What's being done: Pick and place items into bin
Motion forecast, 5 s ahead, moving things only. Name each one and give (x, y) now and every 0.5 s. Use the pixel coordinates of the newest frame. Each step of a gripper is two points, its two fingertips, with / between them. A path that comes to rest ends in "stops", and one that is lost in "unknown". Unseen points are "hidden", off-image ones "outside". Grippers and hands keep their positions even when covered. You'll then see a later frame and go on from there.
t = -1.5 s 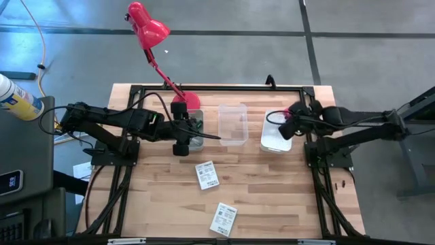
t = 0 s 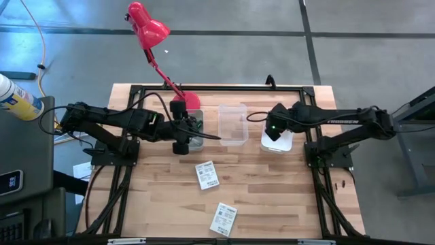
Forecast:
white printed card: (224, 219) (224, 219) (224, 219) (224, 219) (224, 219) (224, 219) (227, 215) (232, 201) (237, 187) stops
robot's left gripper: (195, 118)/(195, 129) (199, 127)/(199, 138) (201, 173)/(196, 184) (211, 195)/(206, 206) (219, 209)/(213, 218) (224, 215)/(217, 223) (226, 212)/(220, 220) (234, 184)/(232, 193) (237, 182)/(234, 192) (226, 177)/(223, 187) (224, 183)/(222, 193)
robot's right gripper: (278, 121)/(282, 117) (278, 133)/(281, 128) (281, 156)/(282, 150) (280, 164)/(280, 158) (276, 176)/(276, 169) (272, 178)/(273, 172) (271, 178)/(273, 172) (271, 179)/(273, 173) (269, 187)/(271, 182) (262, 193)/(265, 188) (261, 193)/(263, 187)

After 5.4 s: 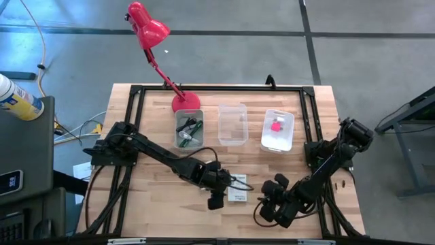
robot's right gripper: (258, 198)/(261, 192) (259, 203)/(261, 197) (257, 203)/(260, 198) (252, 200)/(255, 197) (252, 191)/(256, 189) (251, 186)/(254, 185) stops

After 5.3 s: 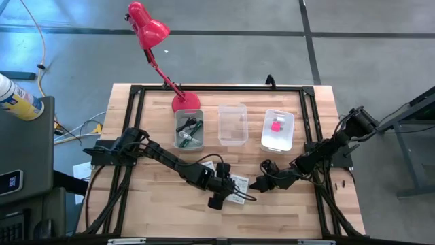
robot's right gripper: (249, 188)/(252, 187) (249, 188)/(252, 187) (249, 188)/(252, 187) (249, 188)/(251, 187) (249, 189)/(251, 188) (244, 195)/(247, 194) (243, 192)/(246, 191) (240, 186)/(243, 185) (238, 183)/(240, 182) (239, 188)/(241, 187) (237, 187)/(239, 187)

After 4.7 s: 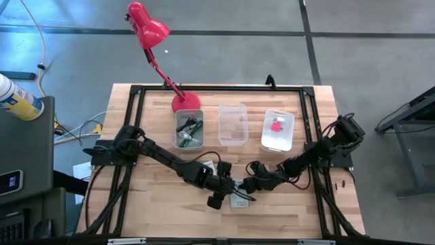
white printed card: (239, 193) (237, 193) (234, 194) (236, 173) (239, 152) (240, 134) (239, 121) (234, 120) (234, 121) (232, 122) (231, 123)
robot's left gripper: (232, 182)/(229, 192) (230, 167)/(228, 178) (219, 161)/(218, 172) (205, 159)/(203, 169) (192, 166)/(192, 176) (191, 167)/(192, 178) (192, 166)/(193, 176) (191, 165)/(193, 175) stops
robot's right gripper: (239, 187)/(241, 187) (236, 187)/(237, 187) (234, 188)/(234, 188) (233, 179)/(234, 179) (241, 149)/(242, 149) (244, 125)/(245, 125) (243, 115)/(244, 115) (233, 113)/(234, 113) stops

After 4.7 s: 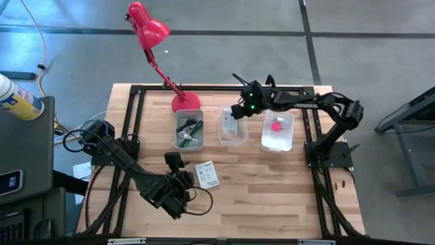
robot's left gripper: (189, 162)/(191, 172) (189, 162)/(191, 172) (189, 164)/(191, 174) (192, 178)/(195, 188) (191, 177)/(193, 186) (193, 175)/(195, 184) (195, 173)/(195, 183) (200, 169)/(200, 178) (203, 171)/(202, 180) (204, 172)/(203, 181) (206, 173)/(205, 182)
robot's right gripper: (231, 115)/(235, 114) (232, 112)/(237, 111) (234, 116)/(237, 114) (234, 145)/(236, 141) (228, 174)/(229, 170) (218, 177)/(221, 174) (217, 177)/(220, 174) (218, 178)/(222, 176) (224, 180)/(228, 178) (222, 180)/(226, 180) (225, 176)/(229, 176)

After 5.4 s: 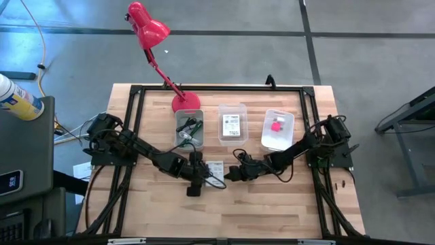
robot's left gripper: (206, 172)/(206, 181) (206, 172)/(206, 181) (206, 171)/(206, 181) (206, 171)/(206, 181) (207, 171)/(206, 181) (207, 171)/(207, 180) (207, 171)/(207, 180) (207, 171)/(207, 180) (211, 170)/(211, 180) (203, 167)/(202, 177) (181, 164)/(181, 174)
robot's right gripper: (226, 176)/(229, 175) (226, 173)/(229, 173) (224, 171)/(229, 170) (217, 168)/(221, 167) (217, 168)/(221, 167) (215, 169)/(218, 169) (215, 170)/(217, 169) stops

